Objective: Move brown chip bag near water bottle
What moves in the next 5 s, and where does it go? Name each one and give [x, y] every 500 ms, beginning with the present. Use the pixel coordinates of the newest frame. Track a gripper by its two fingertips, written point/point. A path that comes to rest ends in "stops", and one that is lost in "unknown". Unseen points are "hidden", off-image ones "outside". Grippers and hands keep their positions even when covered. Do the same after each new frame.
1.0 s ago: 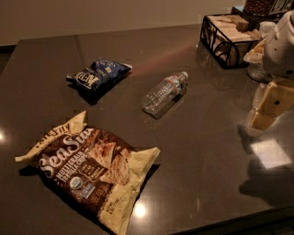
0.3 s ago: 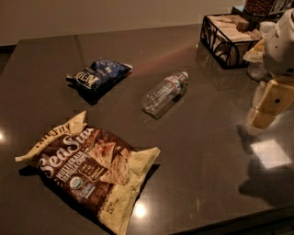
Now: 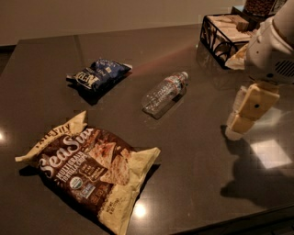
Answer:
brown chip bag: [91, 170] [91, 170] [91, 170] [91, 170] [91, 170] [91, 168] [90, 164] [111, 147] [131, 136] [140, 133] [145, 131]
robot gripper: [231, 137]/[226, 65] [184, 156]/[183, 80] [146, 174]/[149, 93] [119, 191]/[130, 108] [114, 201]/[126, 123] [118, 203]/[128, 136] [126, 195]/[133, 148] [144, 164]/[147, 145] [162, 144]/[164, 137] [171, 138]/[172, 132] [175, 136]/[177, 130]

